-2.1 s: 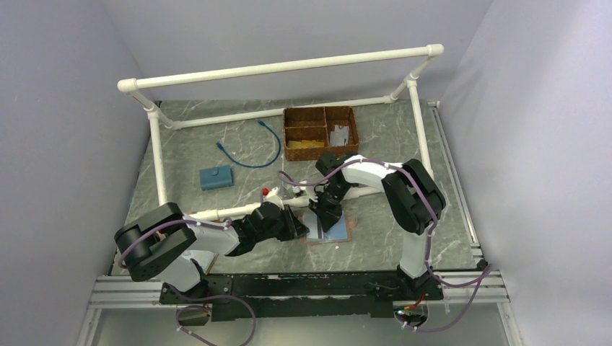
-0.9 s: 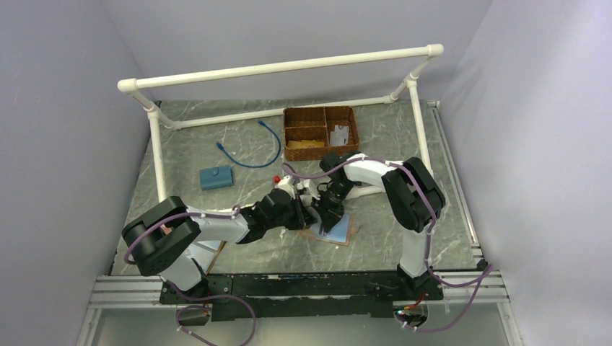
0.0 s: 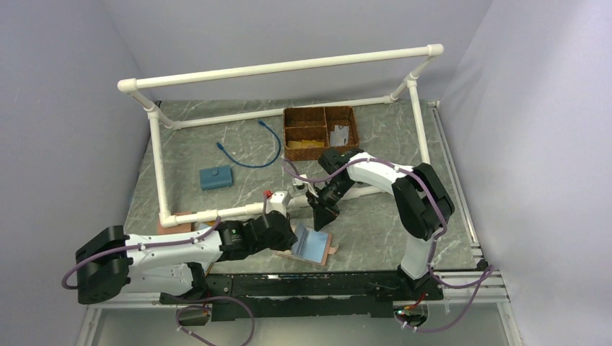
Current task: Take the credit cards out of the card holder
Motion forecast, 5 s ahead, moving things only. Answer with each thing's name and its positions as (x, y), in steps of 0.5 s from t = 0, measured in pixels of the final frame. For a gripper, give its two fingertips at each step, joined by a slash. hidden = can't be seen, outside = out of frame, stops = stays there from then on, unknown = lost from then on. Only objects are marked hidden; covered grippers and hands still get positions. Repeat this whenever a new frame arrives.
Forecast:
brown card holder with blue sleeves: (307, 245) (307, 246) (308, 247) (311, 246) (314, 244) (317, 243) (319, 240) (315, 238) stops
robot's right gripper: (315, 230)/(315, 229) (315, 234)/(315, 232) (310, 236)/(309, 234) (306, 243)/(308, 238) (304, 239)/(309, 238) (304, 234)/(310, 233) (307, 225)/(313, 222) (309, 234)/(315, 234) (305, 232)/(312, 234) stops

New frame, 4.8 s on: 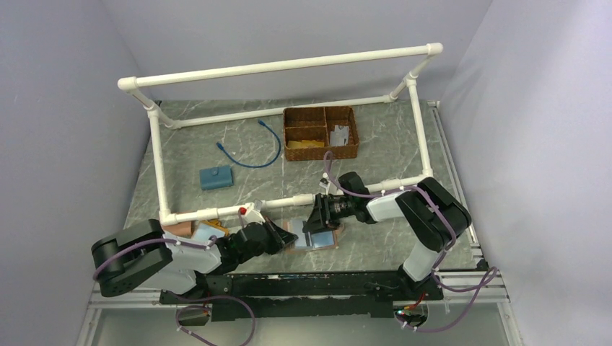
robot's left gripper: (296, 236)/(296, 236) (297, 237)/(297, 237) (297, 238)/(301, 236) (294, 240)/(298, 238) (300, 237)/(300, 237) (304, 236)/(304, 236) (299, 239)/(305, 234) (289, 242)/(297, 237) (276, 244)/(289, 240) (281, 242)/(292, 238) (285, 242)/(294, 238)

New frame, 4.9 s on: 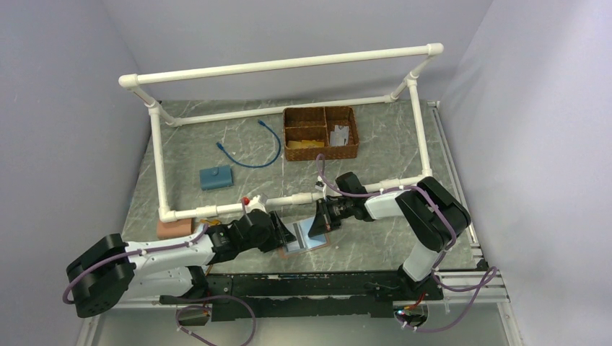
brown card holder with blue sleeves: (302, 236) (305, 235) (305, 235) (305, 234) (306, 234) (306, 230) (306, 225) stops
silver credit card with black stripe: (294, 237) (295, 236) (296, 235) (296, 234) (296, 233) (297, 229) (297, 225) stops
robot's left gripper: (284, 242)/(295, 238) (288, 240)/(295, 236) (293, 237)/(297, 234) (292, 237)/(300, 233) (293, 236)/(293, 236) (297, 230)/(297, 230) (298, 226)/(298, 226) (297, 224)/(300, 223) (276, 225)/(287, 225) (277, 235)/(290, 239) (288, 235)/(294, 239)

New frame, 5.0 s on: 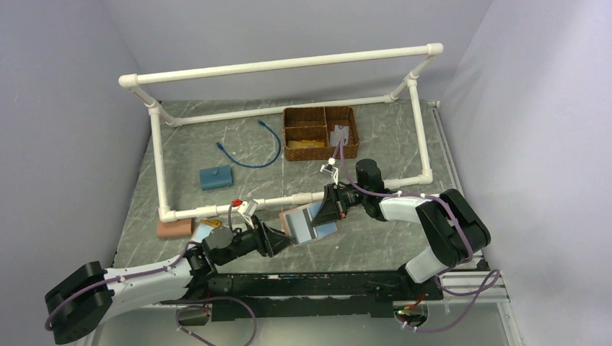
brown card holder with blue sleeves: (310, 224) (311, 224) (310, 223) (309, 222) (308, 222) (306, 220) (304, 219) (300, 221) (298, 229) (293, 239) (291, 243)
silver credit card with black stripe: (301, 226) (303, 226) (302, 224) (301, 223) (302, 223) (305, 220) (308, 218) stops
robot's left gripper: (288, 235)/(294, 239) (293, 238)/(295, 240) (296, 236)/(296, 237) (295, 232)/(298, 234) (296, 231)/(296, 232) (294, 229)/(294, 230) (291, 226)/(291, 226) (284, 226)/(285, 227) (284, 235)/(285, 235) (270, 247)/(278, 244) (265, 235)/(282, 234)
robot's right gripper: (310, 224)/(310, 224) (312, 225)/(312, 225) (311, 221)/(311, 221) (311, 222)/(311, 222) (312, 221)/(312, 221) (313, 219)/(313, 219) (316, 216)/(316, 216) stops

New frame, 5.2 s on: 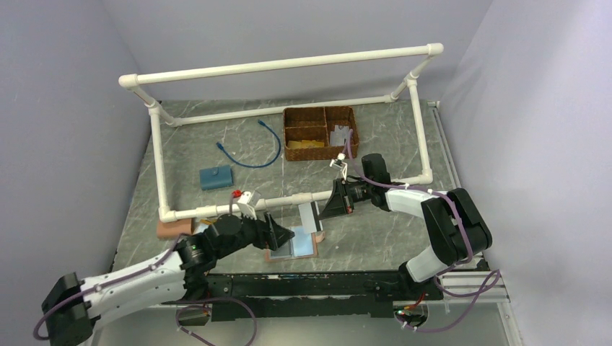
silver credit card with black stripe: (311, 217) (309, 218) (310, 216) (312, 210) (320, 199) (330, 190) (338, 193) (342, 171) (341, 138) (339, 121) (338, 128)
robot's left gripper: (277, 228)/(293, 233) (300, 221)/(307, 224) (307, 219)/(307, 219) (308, 210)/(308, 210) (315, 199)/(315, 199) (329, 192)/(329, 192) (337, 196)/(337, 196) (324, 189)/(328, 216) (264, 155)/(287, 176) (242, 156)/(268, 175) (242, 156)/(268, 175)
robot's right gripper: (318, 217)/(318, 217) (317, 218)/(317, 217) (317, 217)/(317, 216) (337, 204)/(335, 189) (344, 192)/(345, 183) (339, 189)/(340, 188) (338, 189)/(338, 189) (339, 172)/(339, 172) (347, 130)/(347, 130) (338, 122)/(338, 122) (335, 126)/(339, 126)

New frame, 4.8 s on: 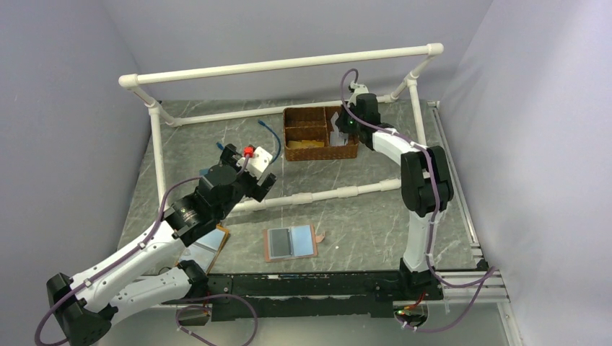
silver credit card with black stripe: (338, 122) (339, 135) stops
robot's left gripper: (241, 156)/(267, 174) (243, 156)/(269, 175) (244, 157)/(269, 177) (243, 159)/(268, 178) (247, 163)/(271, 182) (250, 165)/(272, 185) stops
robot's right gripper: (336, 123)/(336, 123) (342, 124)/(347, 124) (336, 135)/(342, 128) (362, 188)/(371, 174) (373, 186)/(383, 173) stops

